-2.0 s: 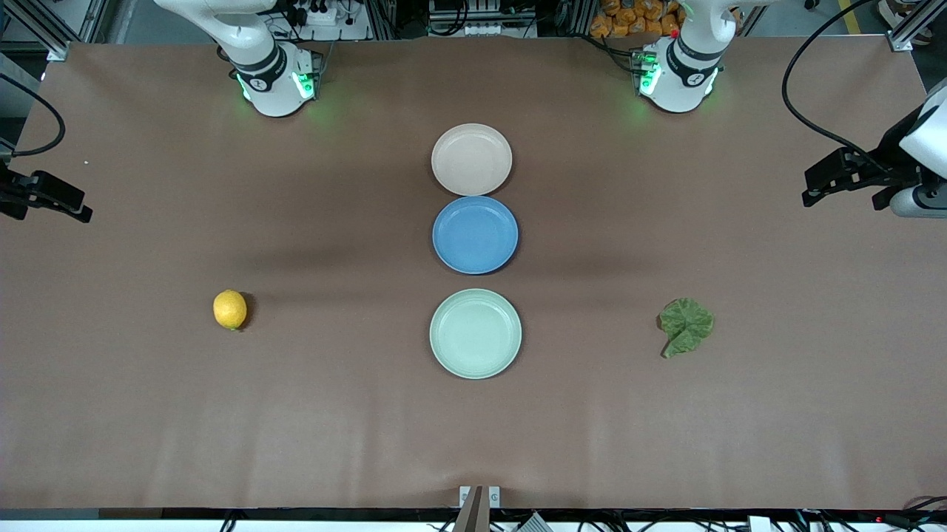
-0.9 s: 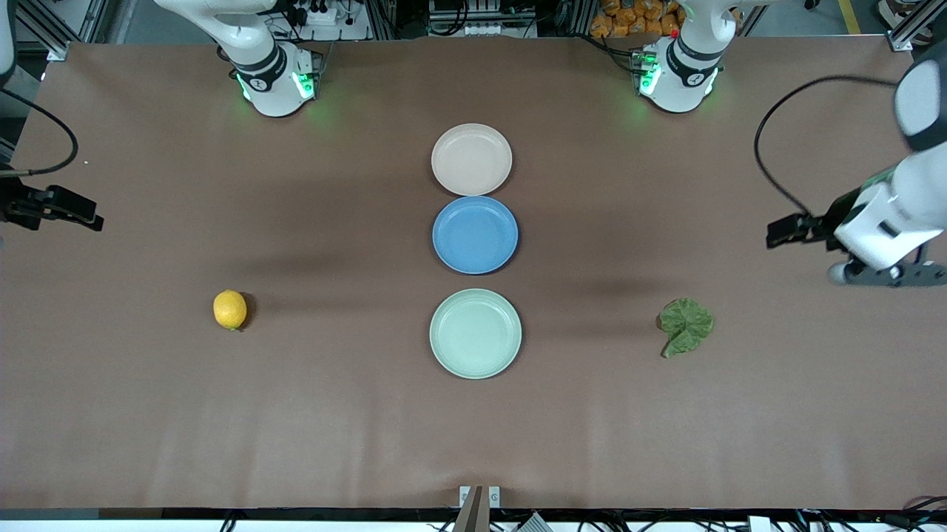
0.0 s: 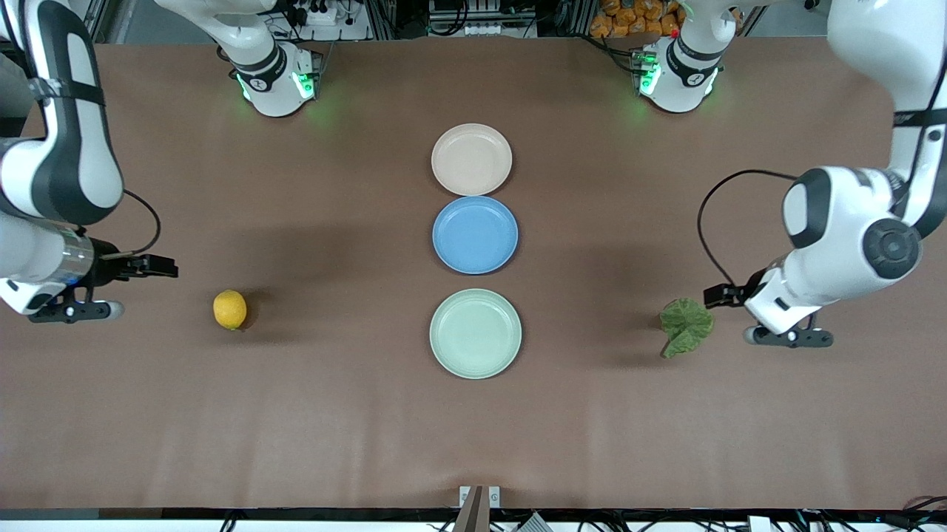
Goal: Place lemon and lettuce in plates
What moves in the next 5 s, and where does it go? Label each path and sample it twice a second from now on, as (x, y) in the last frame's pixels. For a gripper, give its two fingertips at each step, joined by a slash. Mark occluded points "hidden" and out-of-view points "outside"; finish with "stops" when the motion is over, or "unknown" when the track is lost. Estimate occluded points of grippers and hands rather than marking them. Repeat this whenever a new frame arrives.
yellow lemon: (229, 309) (229, 309) (229, 309) (229, 309) (229, 309) (232, 304) (248, 289) (297, 262) (353, 227) (409, 185) (440, 170)
green lettuce leaf: (685, 325) (685, 325) (685, 325) (685, 325) (685, 326) (682, 330) (660, 338) (592, 341) (531, 342) (489, 341) (480, 340)
robot's left gripper: (709, 306)/(753, 308) (686, 328)/(728, 331) (672, 341)/(711, 344) (667, 342)/(703, 345) (671, 342)/(693, 343) (683, 347)/(685, 347) (657, 354)/(658, 354) (591, 353)/(592, 353) (514, 352)/(516, 352) (485, 354)/(486, 354) (467, 349)/(482, 349)
robot's right gripper: (129, 275)/(174, 272) (168, 285)/(207, 283) (189, 304)/(227, 303) (201, 314)/(238, 312) (210, 312)/(245, 311) (221, 309)/(247, 308) (236, 291)/(262, 291) (295, 263)/(323, 268) (333, 226)/(359, 232) (393, 186)/(418, 194) (443, 152)/(466, 161)

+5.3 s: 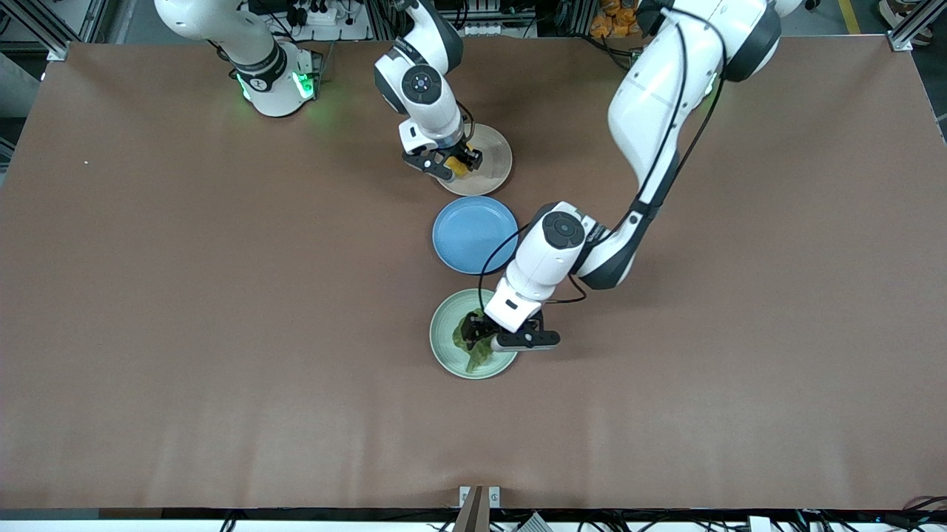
robot's left gripper: (468, 348)/(500, 346) (527, 338)/(573, 329) (648, 315)/(698, 302) (721, 257)/(778, 244) (755, 218)/(812, 203) (786, 197)/(843, 183) (785, 194)/(844, 184) (788, 188)/(851, 184) (792, 186)/(856, 184) (798, 185)/(862, 182) (800, 185)/(864, 182)
robot's right gripper: (449, 156)/(471, 166) (447, 156)/(477, 170) (439, 185)/(472, 198) (377, 235)/(411, 245) (313, 262)/(349, 268) (259, 277)/(299, 281) (222, 285)/(262, 287) (183, 261)/(230, 262) (136, 248)/(190, 247) (92, 227)/(153, 225) (75, 219)/(138, 217)

